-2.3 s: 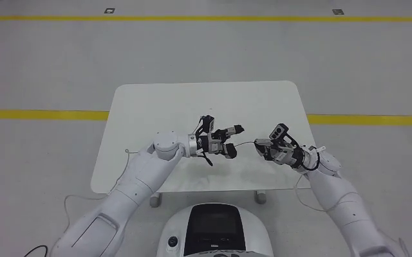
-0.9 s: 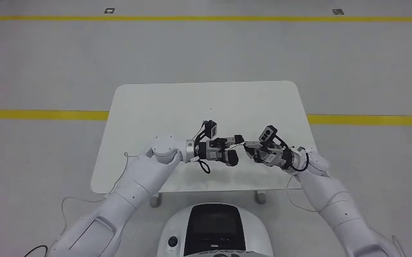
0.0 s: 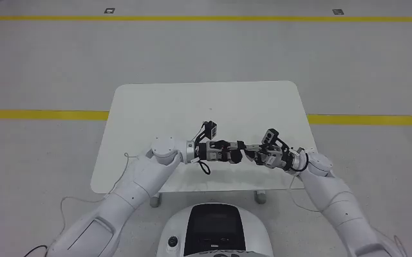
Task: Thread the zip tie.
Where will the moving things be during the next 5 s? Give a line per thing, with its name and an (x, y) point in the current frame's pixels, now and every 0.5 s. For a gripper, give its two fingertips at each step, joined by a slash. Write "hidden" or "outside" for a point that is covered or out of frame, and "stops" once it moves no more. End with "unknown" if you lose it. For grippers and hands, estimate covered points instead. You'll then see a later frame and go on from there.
black zip tie: (236, 149) (235, 151) (235, 152) (234, 153) (234, 153) (234, 153) (234, 152) (232, 149) (229, 144) (225, 141) (224, 141)
robot's left gripper: (241, 155)/(244, 145) (243, 155)/(245, 148) (244, 155)/(246, 151) (245, 155)/(246, 153) (245, 154)/(245, 154) (245, 154)/(246, 154) (245, 153)/(245, 153) (244, 151)/(244, 151) (237, 139)/(237, 139) stops
robot's right gripper: (243, 148)/(243, 148) (244, 150)/(243, 151) (244, 152)/(244, 153) (244, 153)/(244, 153) (244, 153)/(244, 153) (244, 154)/(244, 154) (246, 149)/(244, 155) (260, 136)/(246, 162) (260, 136)/(246, 162) (260, 136)/(246, 162) (267, 131)/(257, 155)

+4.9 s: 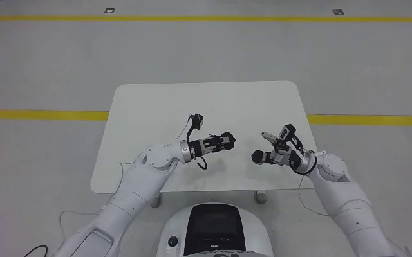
robot's right gripper: (263, 132)/(251, 157) (270, 131)/(273, 157) (274, 125)/(279, 150) (281, 124)/(297, 145) (281, 120)/(298, 140) (280, 125)/(304, 141) (280, 126)/(308, 142) (281, 127)/(307, 145) (278, 132)/(306, 149) (275, 129)/(301, 148) (275, 132)/(302, 150)

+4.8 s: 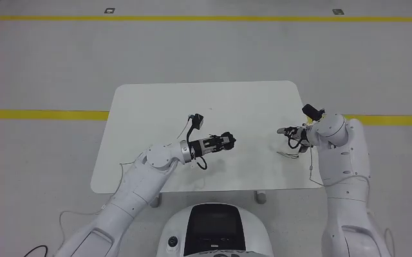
robot's right gripper: (276, 130)/(302, 148) (275, 131)/(301, 150) (272, 129)/(296, 151) (275, 132)/(297, 155) (277, 131)/(297, 155) (282, 144)/(288, 150) (285, 146)/(290, 151) (287, 145)/(294, 151) (289, 140)/(295, 145) (285, 134)/(293, 140) (284, 137)/(296, 145)

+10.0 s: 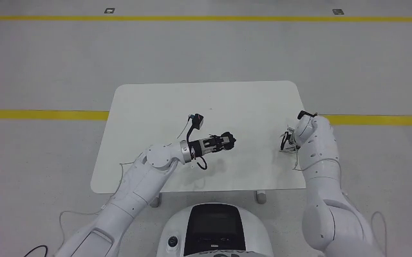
black zip tie: (290, 150) (291, 150) (291, 150) (291, 150) (291, 150) (292, 150) (292, 149) (293, 149) (297, 147) (300, 143) (299, 138)
robot's right gripper: (290, 142)/(296, 145) (292, 144)/(292, 144) (293, 143)/(294, 143) (293, 143)/(294, 143) (287, 141)/(301, 148) (287, 143)/(300, 149) (292, 145)/(293, 145) (295, 143)/(295, 143) (296, 141)/(297, 142) (298, 136)/(299, 136) (294, 129)/(294, 129)

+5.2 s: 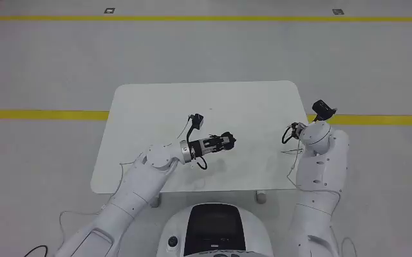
black zip tie: (298, 136) (289, 129) (276, 125) (273, 124) (258, 129) (259, 128) (265, 126) (262, 122) (257, 122) (252, 123) (247, 125)
robot's right gripper: (294, 129)/(294, 129) (290, 122)/(291, 122) (276, 120)/(276, 120) (273, 119)/(273, 119) (253, 123)/(253, 123) (260, 130)/(260, 130) (268, 115)/(268, 115) (260, 115)/(260, 115) (261, 112)/(261, 112) (257, 114)/(257, 114) (249, 119)/(249, 119)

